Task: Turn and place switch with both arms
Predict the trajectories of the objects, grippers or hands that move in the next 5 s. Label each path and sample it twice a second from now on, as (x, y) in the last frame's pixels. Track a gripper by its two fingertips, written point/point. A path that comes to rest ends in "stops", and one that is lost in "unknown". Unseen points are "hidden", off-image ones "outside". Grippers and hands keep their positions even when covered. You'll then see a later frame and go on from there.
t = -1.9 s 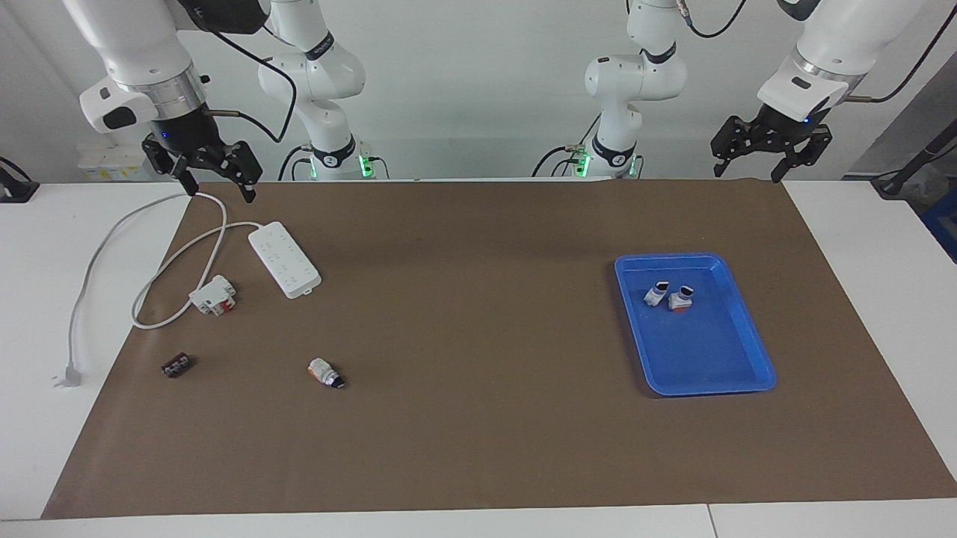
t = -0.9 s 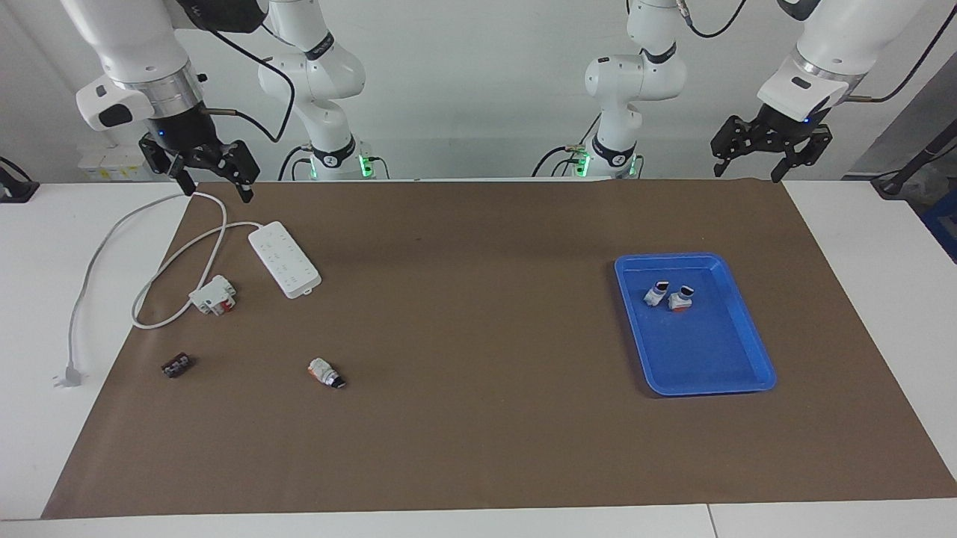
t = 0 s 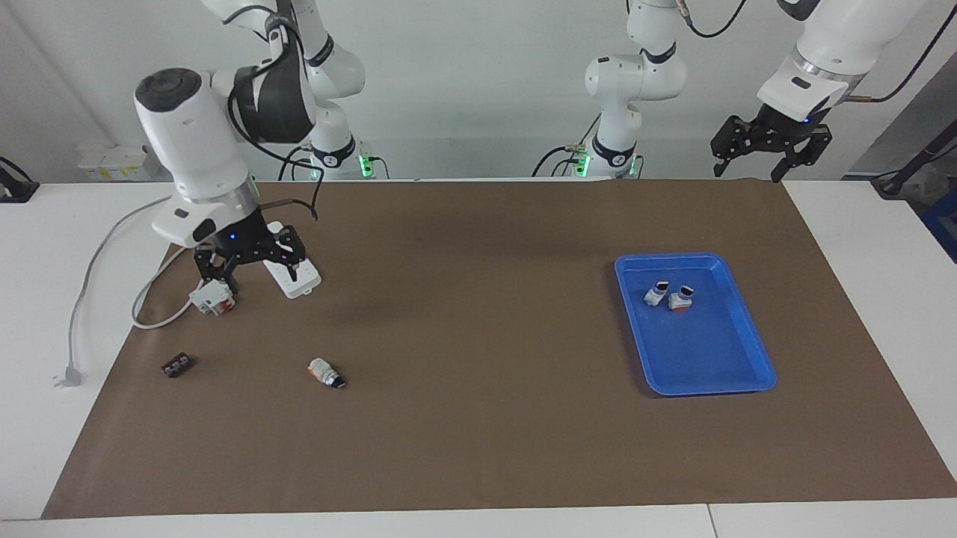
small white switch with black knob: (326, 374) (326, 374) (326, 374) (345, 358) (394, 320) (444, 278) (478, 251) (502, 236) (517, 230) stops
robot's left gripper: (719, 172)/(773, 177) (719, 172)/(773, 177) (719, 172)/(773, 177) (719, 172)/(773, 177) (719, 172)/(773, 177) (719, 172)/(773, 177) (719, 172)/(773, 177) (697, 174)/(749, 182) (647, 183)/(689, 206) (613, 199)/(640, 230) (580, 213)/(596, 239)
robot's right gripper: (241, 301)/(295, 288) (285, 366)/(326, 338) (301, 385)/(333, 355) (318, 377)/(329, 366) (382, 340)/(386, 326) (448, 284)/(449, 269) (484, 260)/(484, 245) (509, 246)/(508, 231) (513, 246)/(513, 232) stops

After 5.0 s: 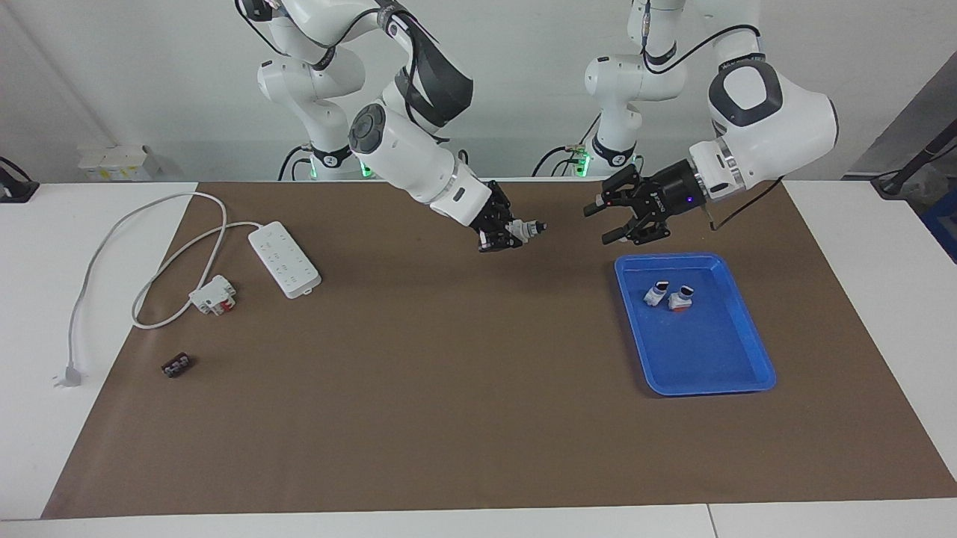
robot's left gripper: (579, 213)/(594, 238) (560, 213)/(573, 234) (552, 222)/(562, 237) (548, 222)/(557, 235) (547, 224)/(552, 231) (546, 224)/(552, 233) (545, 225)/(549, 232) (546, 226)/(549, 230) (546, 225)/(549, 228) stops

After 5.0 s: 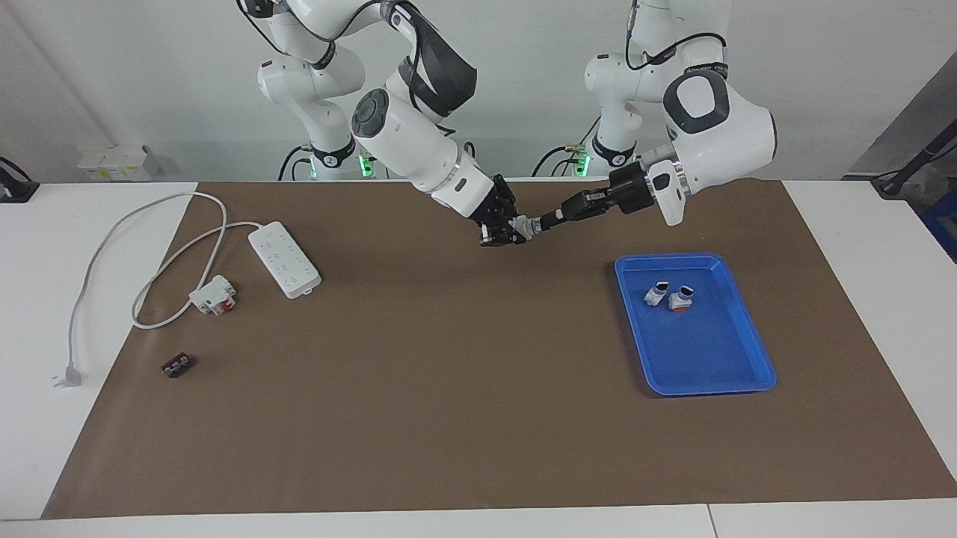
small white switch with black knob: (526, 226) (526, 224) (526, 220) (526, 219) (528, 218) (528, 217) (528, 217) (528, 217) (528, 217) (528, 217) (518, 207)
robot's left gripper: (545, 222)/(547, 222) (545, 221)/(547, 221) (545, 216)/(547, 216) (546, 215)/(547, 213) (547, 215)/(548, 212) (548, 214)/(549, 211) (548, 215)/(549, 211) (548, 214)/(548, 210) (548, 215)/(548, 210) (546, 212)/(546, 208) (537, 203)/(537, 198)
robot's right gripper: (521, 242)/(522, 227) (520, 241)/(521, 226) (521, 237)/(522, 222) (521, 235)/(523, 221) (522, 234)/(524, 220) (524, 233)/(525, 219) (523, 233)/(525, 219) (523, 233)/(524, 218) (523, 233)/(524, 219) (521, 235)/(523, 217) (489, 244)/(497, 202)

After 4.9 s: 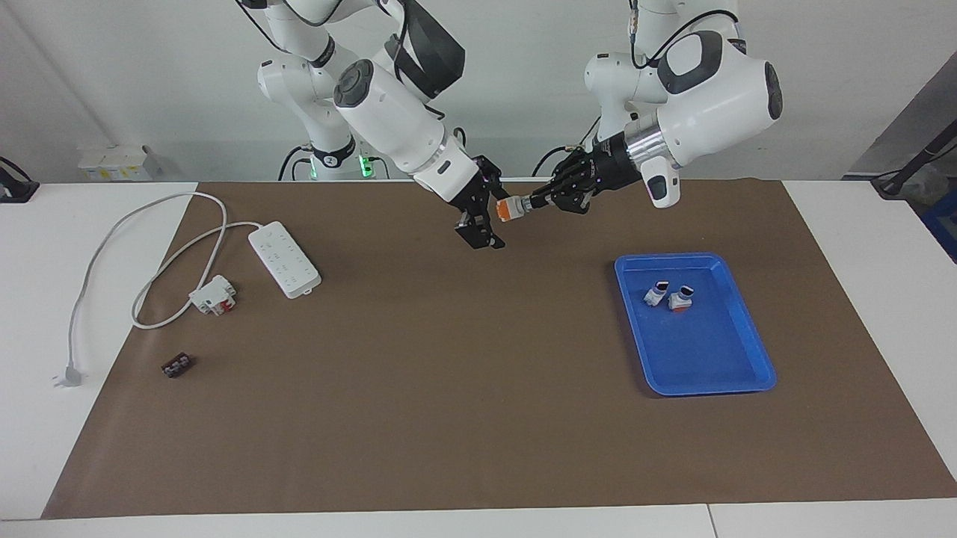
small white switch with black knob: (517, 206) (522, 208) (558, 226) (594, 246) (626, 265) (655, 283) (676, 312) (677, 326) stops
robot's left gripper: (536, 203)/(537, 198) (541, 204)/(542, 199) (564, 215)/(565, 212) (613, 239)/(616, 236) (643, 258)/(646, 257) (669, 267)/(674, 267) (692, 304)/(697, 304) (684, 319)/(689, 320) (678, 318)/(707, 323) (678, 261)/(726, 271) (705, 203)/(760, 213)
robot's right gripper: (501, 246)/(508, 206) (427, 237)/(443, 194) (334, 266)/(364, 226) (278, 273)/(333, 254) (214, 240)/(274, 236) (182, 209)/(239, 213) (183, 194)/(237, 199) (184, 188)/(238, 194) (189, 177)/(242, 183) (186, 185)/(239, 190) (188, 190)/(241, 196)

